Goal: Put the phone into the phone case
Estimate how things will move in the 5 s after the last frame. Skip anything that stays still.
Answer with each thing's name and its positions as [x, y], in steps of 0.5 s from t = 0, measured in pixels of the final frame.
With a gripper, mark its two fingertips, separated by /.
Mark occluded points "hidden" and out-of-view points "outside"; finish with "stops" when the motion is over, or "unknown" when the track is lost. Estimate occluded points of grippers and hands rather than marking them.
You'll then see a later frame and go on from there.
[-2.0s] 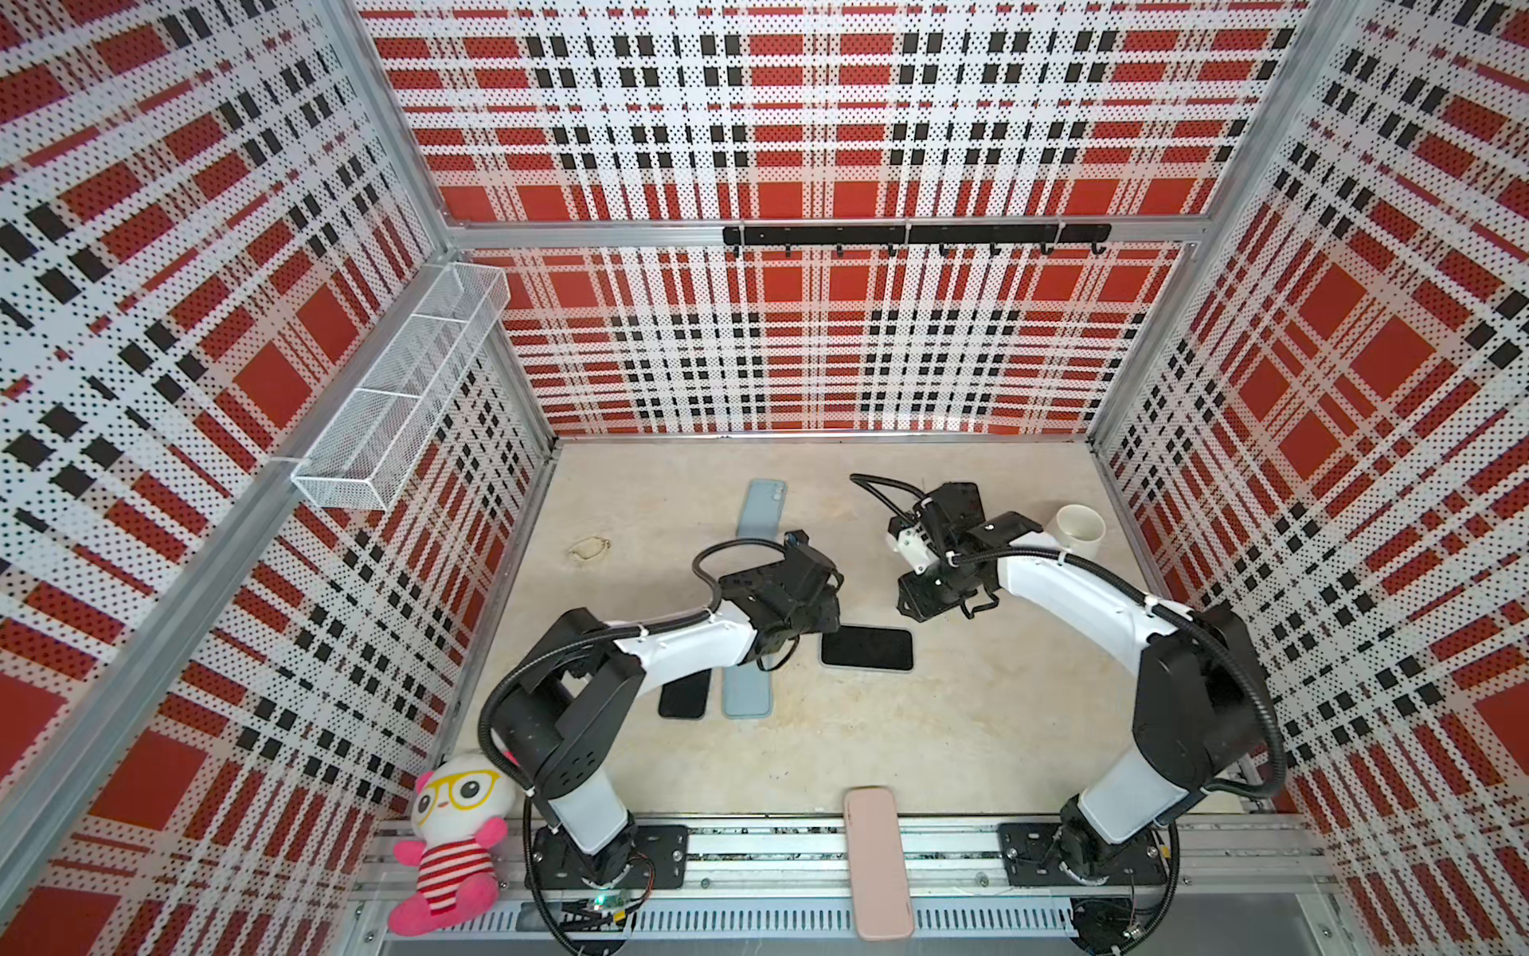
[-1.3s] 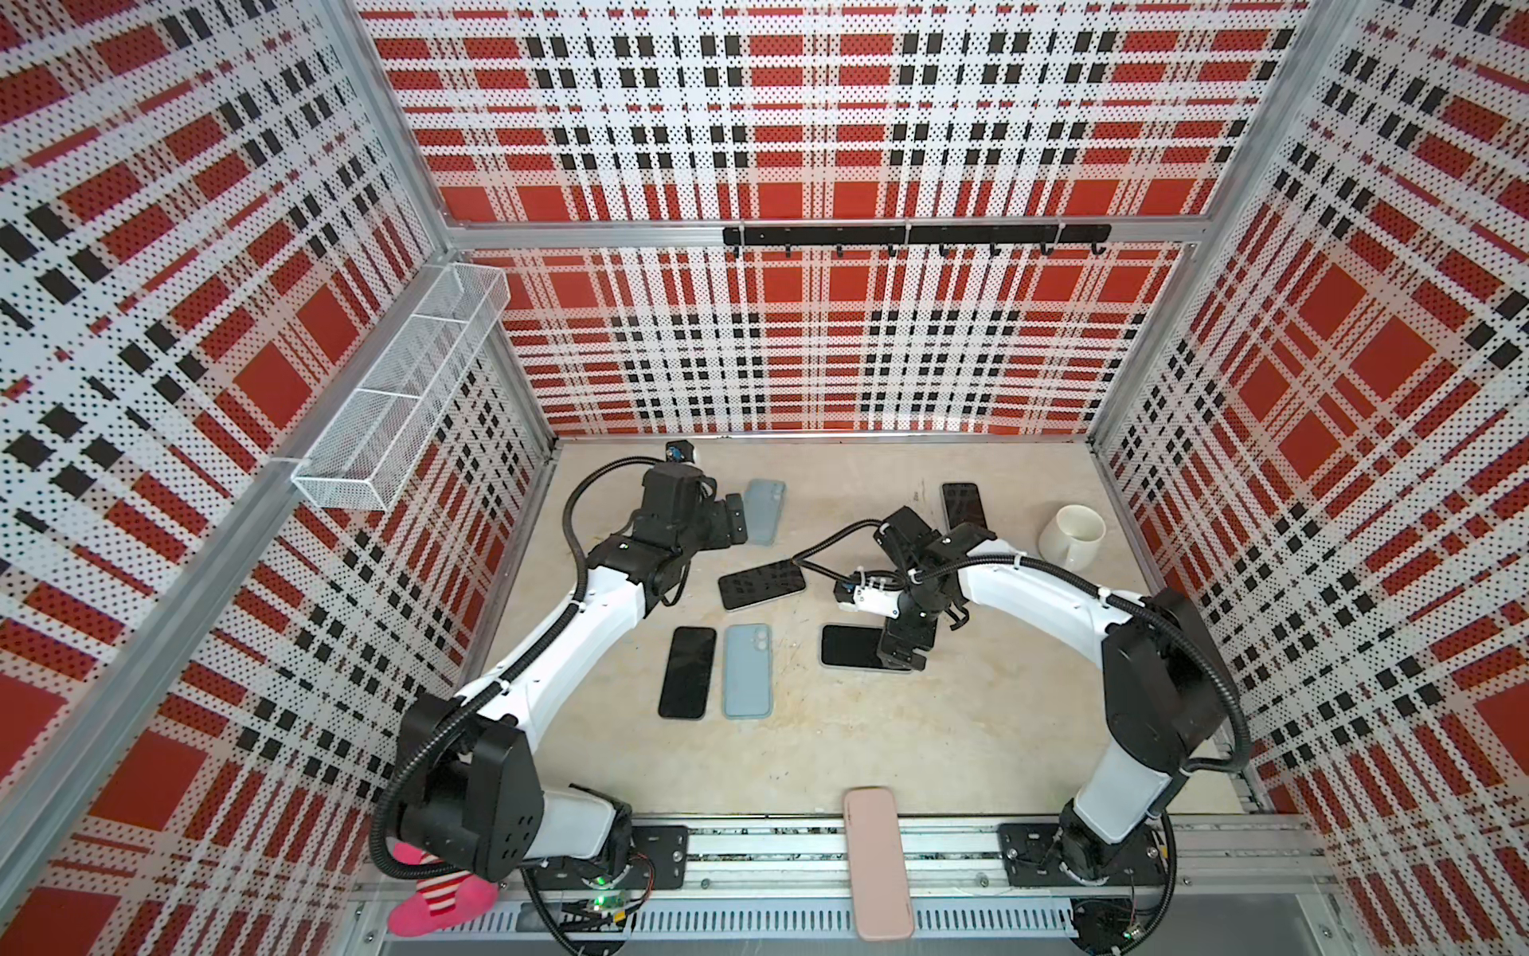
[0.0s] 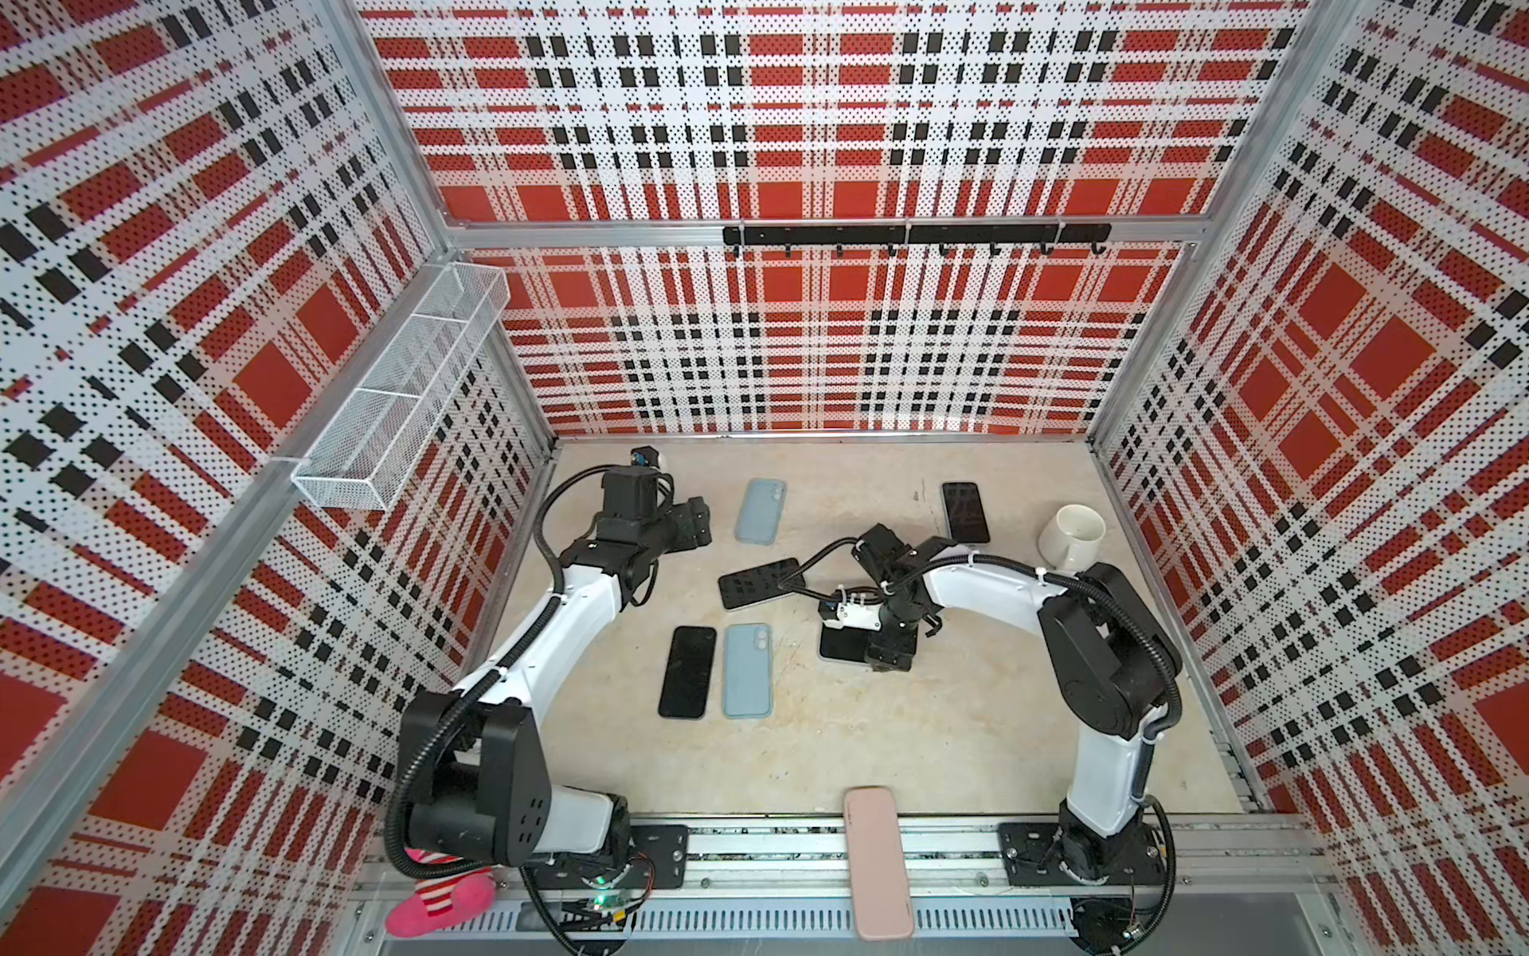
black phone in pale case: [865, 643] [879, 597] [889, 581] [890, 581] [892, 581] [904, 558] [918, 521] stops
robot's left gripper: [661, 519]/[706, 512] [673, 521]/[715, 514] [675, 521]/[717, 515] [675, 521]/[717, 515] [673, 521]/[715, 514] [673, 521]/[715, 514] [671, 523]/[713, 516] [670, 525]/[712, 518] [717, 536]/[758, 534] [729, 514]/[762, 513] [741, 526]/[753, 526]
robot's right gripper: [879, 667]/[884, 624] [878, 581]/[905, 553] [879, 574]/[923, 546] [881, 605]/[919, 574] [884, 603]/[915, 580] [897, 574]/[934, 563] [901, 528]/[939, 525] [898, 534]/[949, 531] [928, 573]/[985, 563] [944, 601]/[1002, 592] [943, 605]/[1001, 597]

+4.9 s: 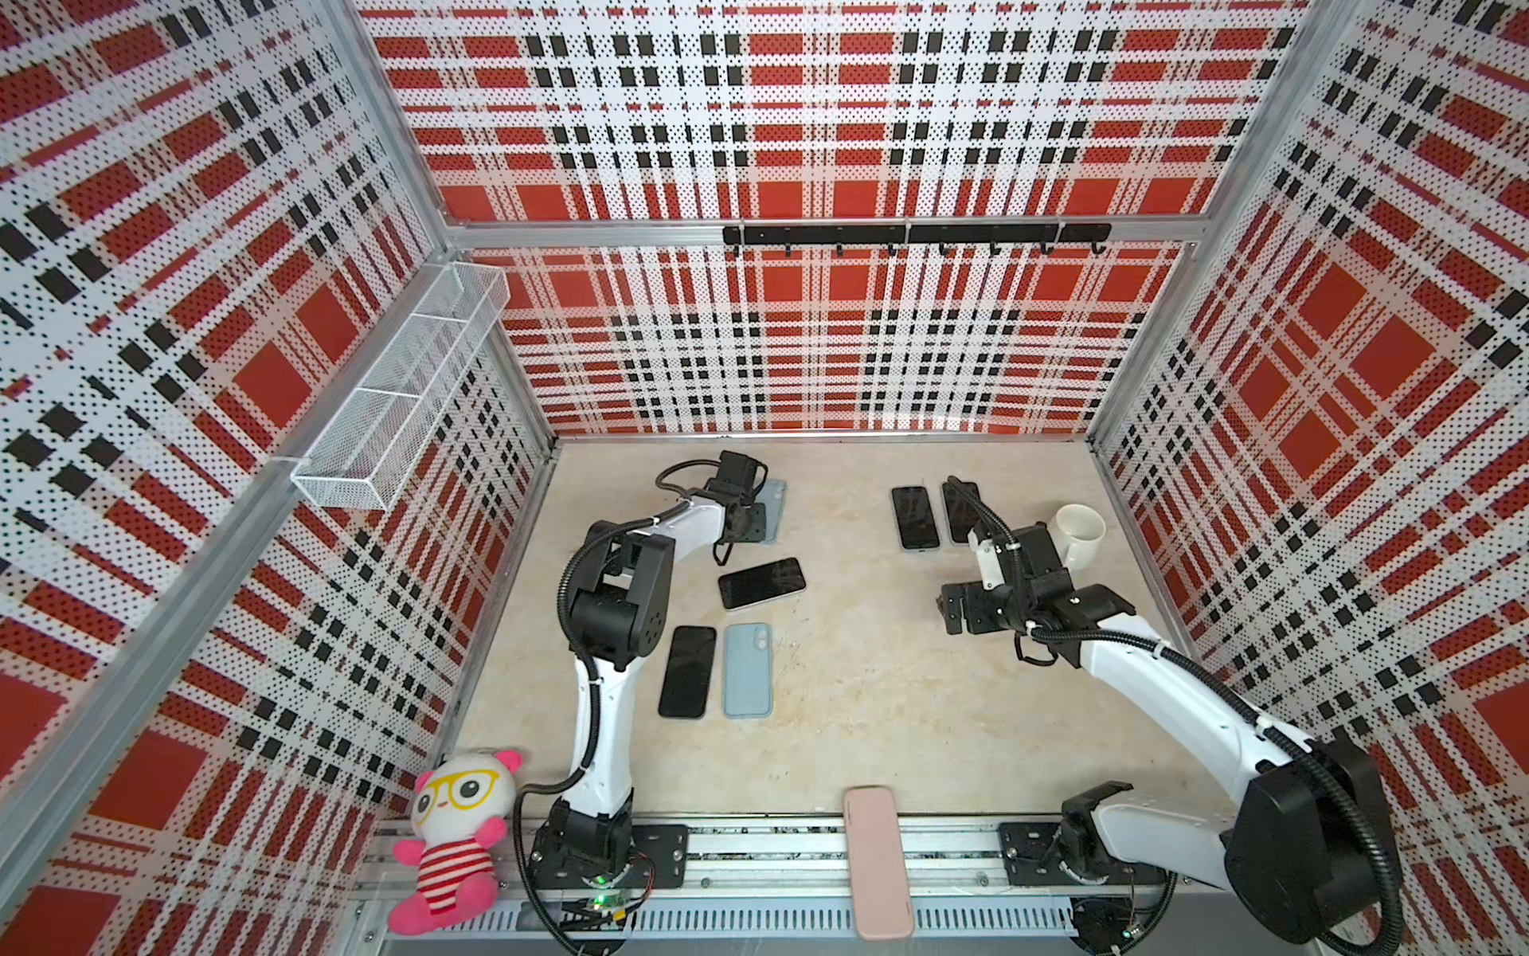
light blue phone case: [760, 509] [800, 523] [805, 528] [805, 528] hidden hidden hidden [861, 611] stops
robot's left gripper: [737, 527]/[755, 527] [775, 543]/[781, 543] [833, 582]/[837, 582] [825, 533]/[849, 542] [814, 548]/[835, 561] [833, 559]/[841, 563] [875, 611]/[890, 612] [858, 583]/[911, 580] [745, 559]/[802, 553] [694, 582]/[746, 567] [695, 584]/[745, 567]
robot's right gripper: [943, 603]/[1001, 595] [944, 603]/[1000, 598] [940, 611]/[993, 609] [937, 618]/[988, 617] [940, 620]/[990, 618] [940, 620]/[991, 619] [949, 623]/[999, 627] [927, 628]/[962, 635] [887, 634]/[922, 637] [899, 629]/[917, 629] [905, 613]/[913, 612]

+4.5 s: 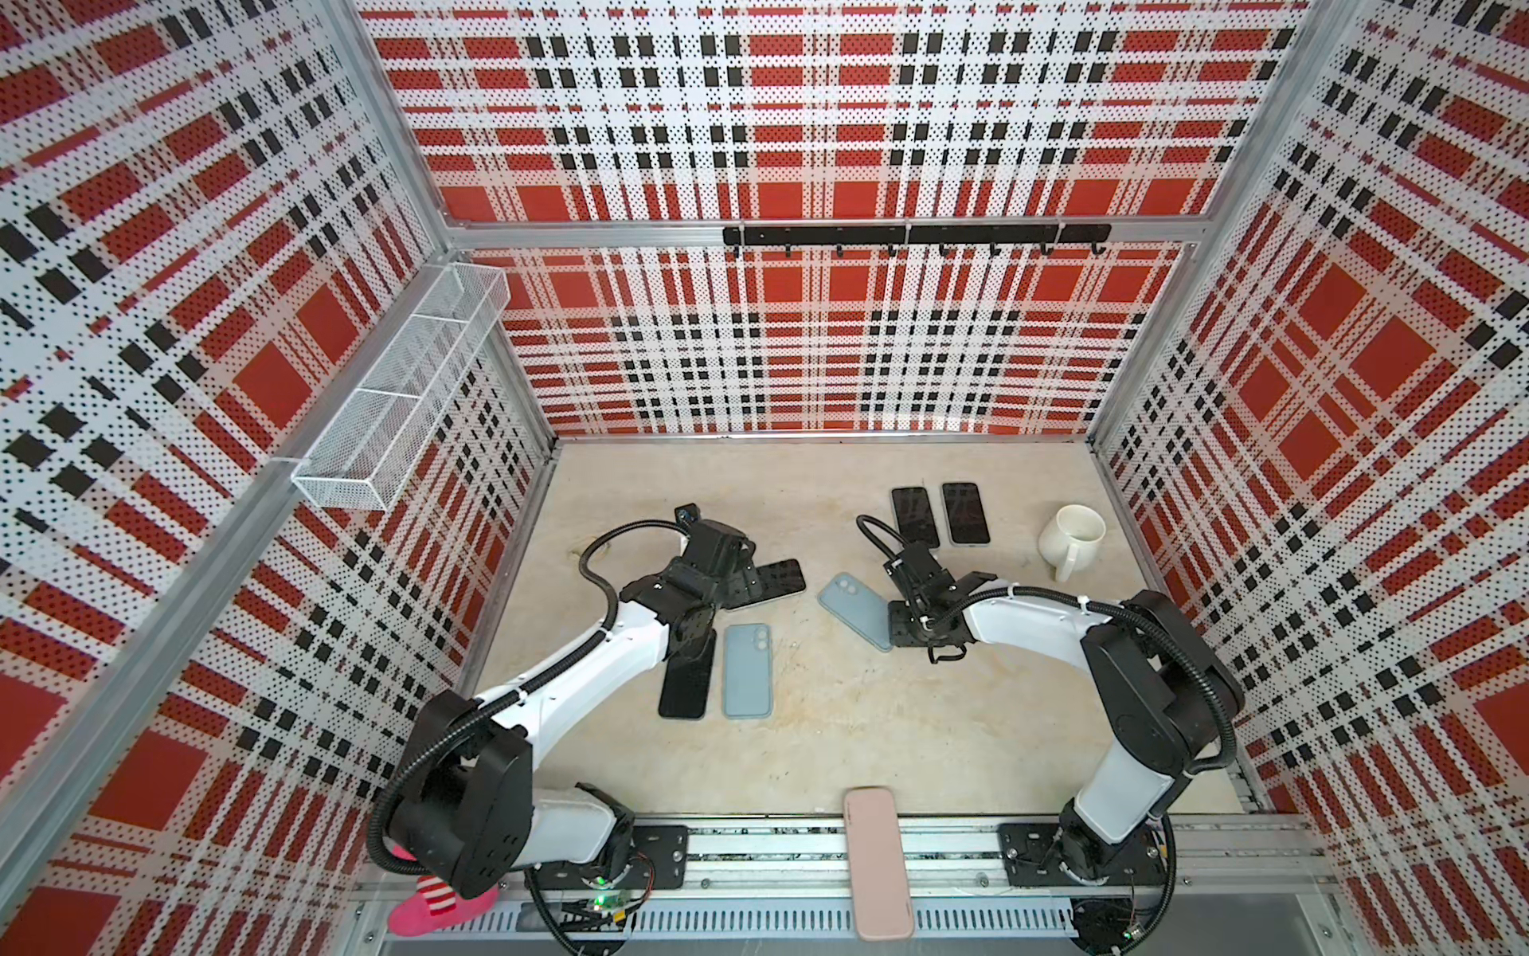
black phone: [688, 672] [688, 672] [688, 672] [688, 672] [689, 673] [690, 674] [710, 645] [734, 609] [760, 571] [768, 575] [771, 576]
robot's left gripper: [694, 582]/[746, 567] [695, 584]/[745, 567] [695, 597]/[744, 581] [665, 652]/[725, 641] [659, 679]/[718, 676] [664, 675]/[719, 676] [671, 671]/[714, 672] [713, 606]/[753, 596] [751, 587]/[774, 558] [763, 595]/[778, 562] [767, 593]/[780, 559]
robot's right gripper: [899, 629]/[917, 629] [905, 613]/[913, 612] [884, 602]/[903, 595] [879, 604]/[930, 589] [893, 613]/[945, 602] [901, 616]/[955, 606] [904, 612]/[957, 600] [844, 622]/[882, 600] [789, 629]/[812, 610] [784, 602]/[795, 594] [787, 597]/[790, 595]

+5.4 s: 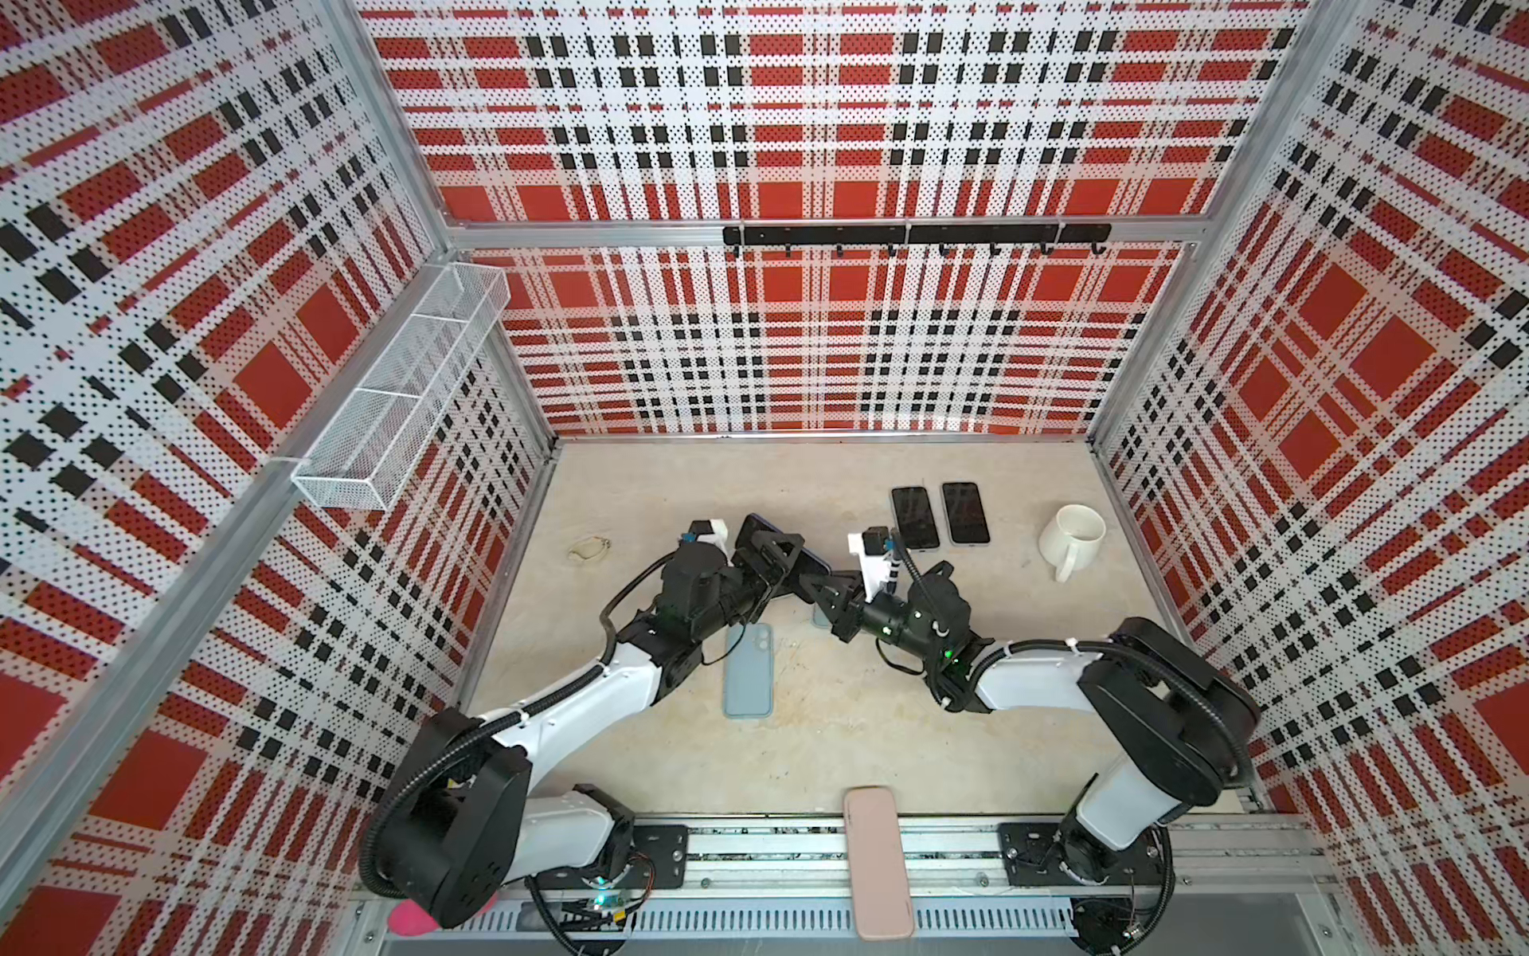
black phone: [784, 559] [877, 561] [946, 570] [912, 591] [900, 605] [897, 607] [881, 611] stops
robot's left gripper: [774, 576]/[798, 539] [753, 496]/[798, 480] [797, 540]/[832, 542] [798, 573]/[828, 579] [805, 588]/[833, 592] [807, 606]/[834, 610] [813, 608]/[838, 610] [817, 609]/[841, 610] [821, 628]/[844, 624] stops
robot's right gripper: [804, 576]/[807, 574] [905, 538]/[908, 538] [965, 576]/[968, 578] [925, 594]/[928, 596] [918, 608]/[921, 610] [915, 608]/[917, 610] [902, 611]/[904, 613] [890, 617]/[892, 619] [888, 625]/[889, 627] [890, 623]/[892, 626] [901, 618]/[913, 625]

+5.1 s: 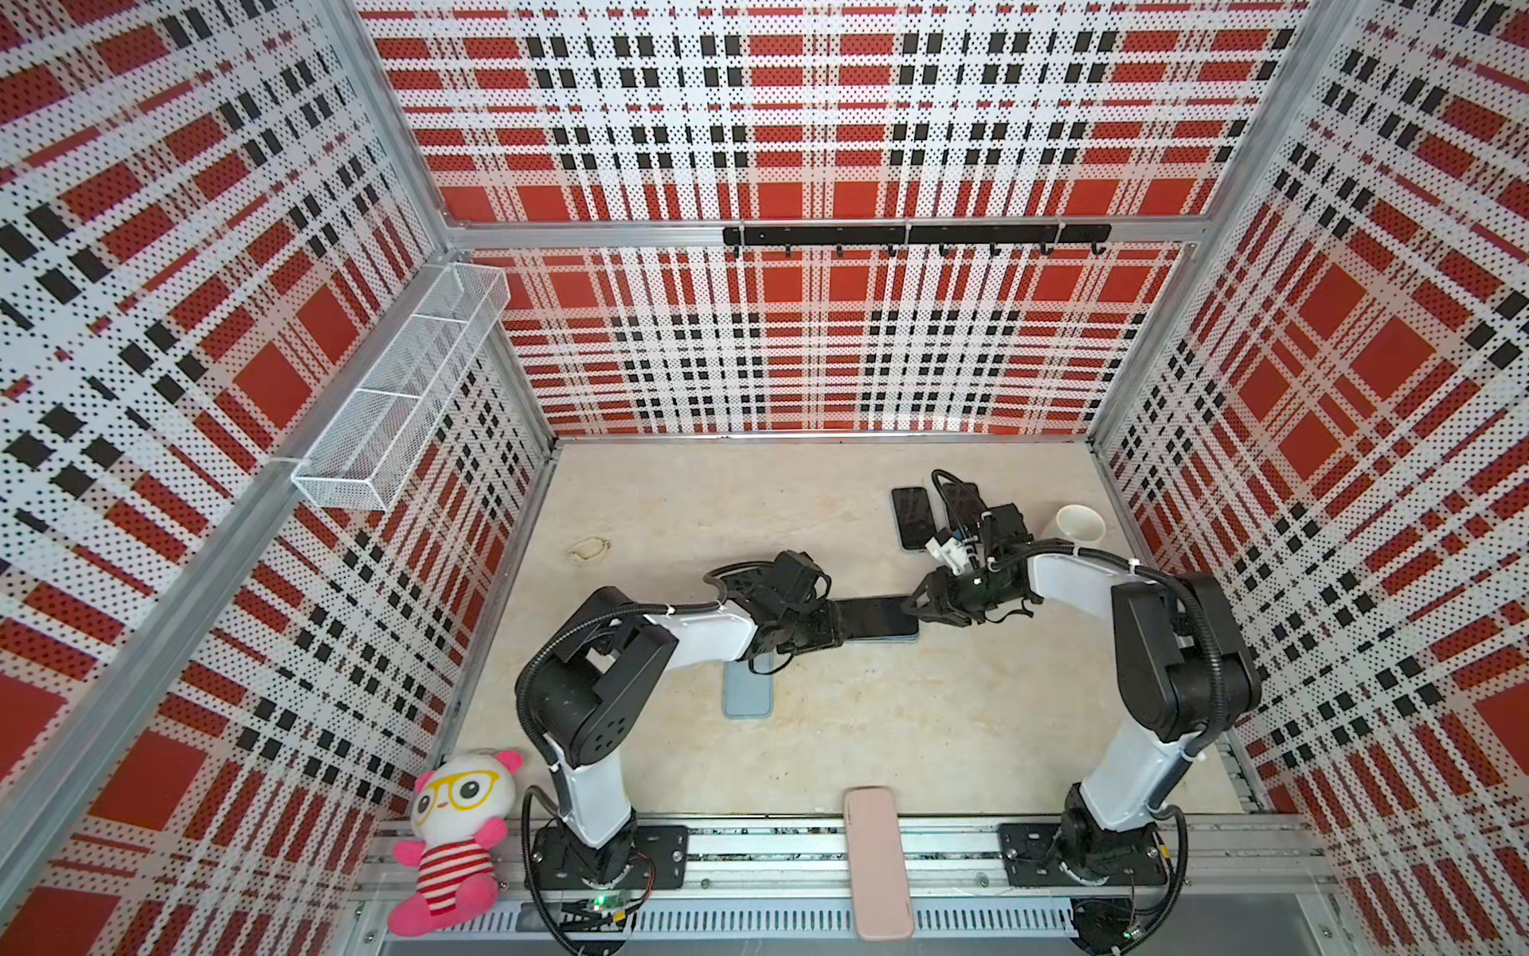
robot's right gripper: [903, 609]/[917, 615] [916, 601]/[929, 605] [916, 619]/[925, 622] [911, 628]/[916, 629] [913, 629]/[916, 629] [913, 630]/[915, 630] [913, 631]/[914, 631] [910, 636]/[912, 636] [862, 621]/[865, 621] [914, 599]/[926, 599] [909, 603]/[919, 603]

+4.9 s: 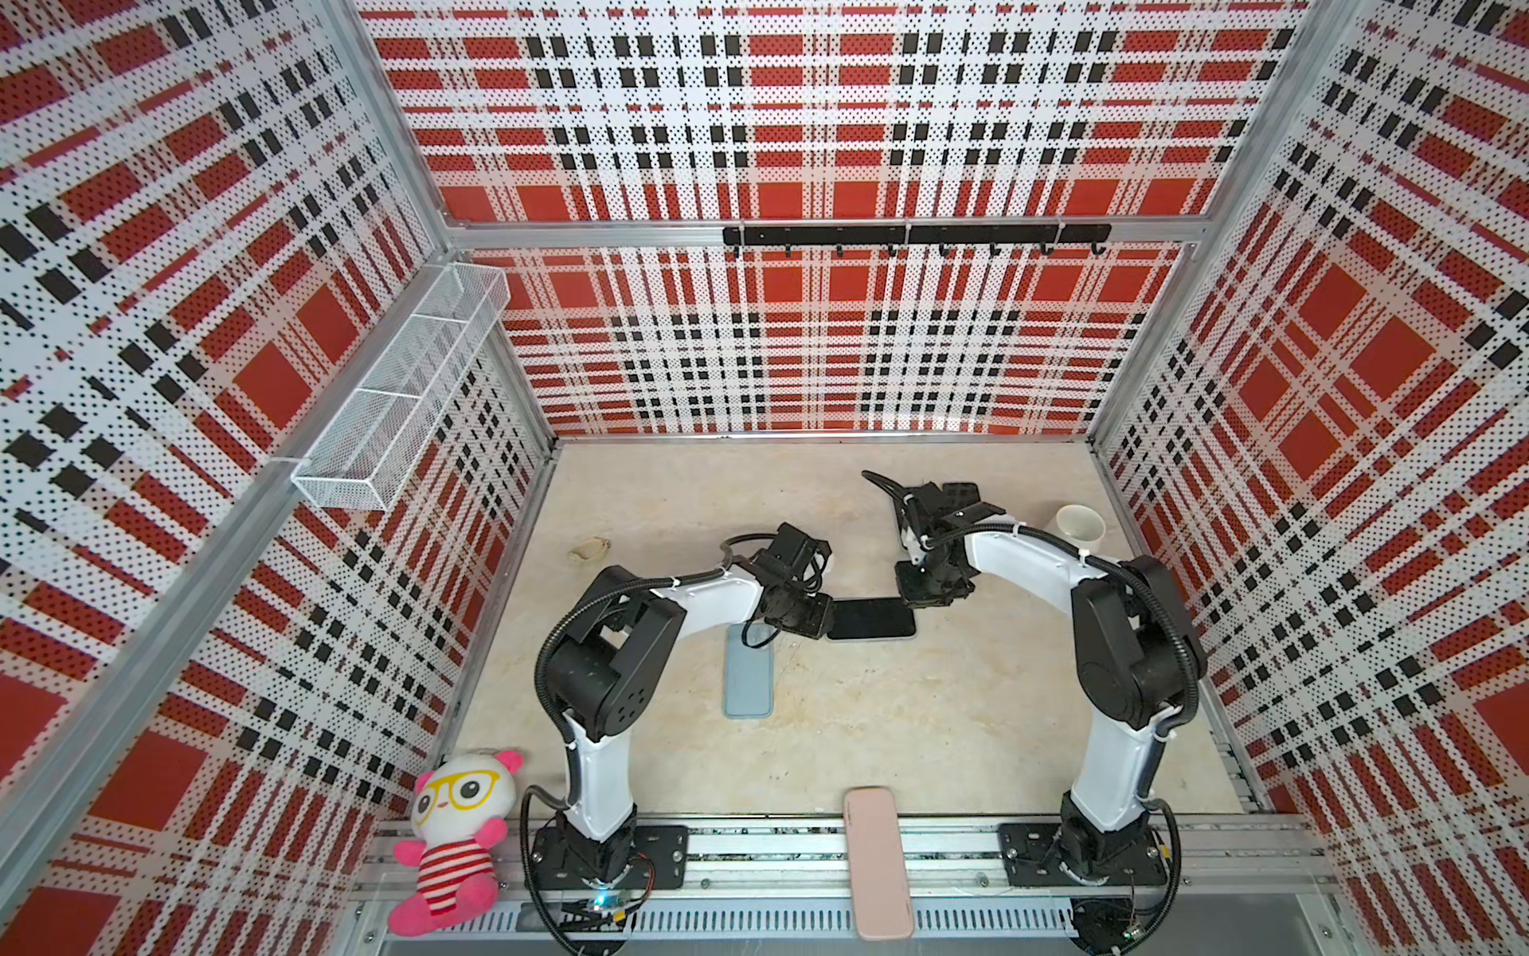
robot's left gripper: [818, 623]/[830, 626] [818, 622]/[830, 626] [818, 622]/[830, 625] [818, 620]/[830, 624] [818, 620]/[830, 623] [818, 619]/[830, 623] [817, 618]/[829, 622] [775, 562]/[818, 573] [724, 521]/[781, 529] [710, 519]/[765, 523] [711, 519]/[767, 524]
robot's right gripper: [910, 602]/[921, 601] [909, 604]/[916, 603] [910, 611]/[914, 610] [899, 607]/[904, 607] [902, 605]/[921, 603] [899, 609]/[912, 608] [902, 606]/[917, 605] [893, 612]/[926, 573] [891, 648]/[895, 598] stops

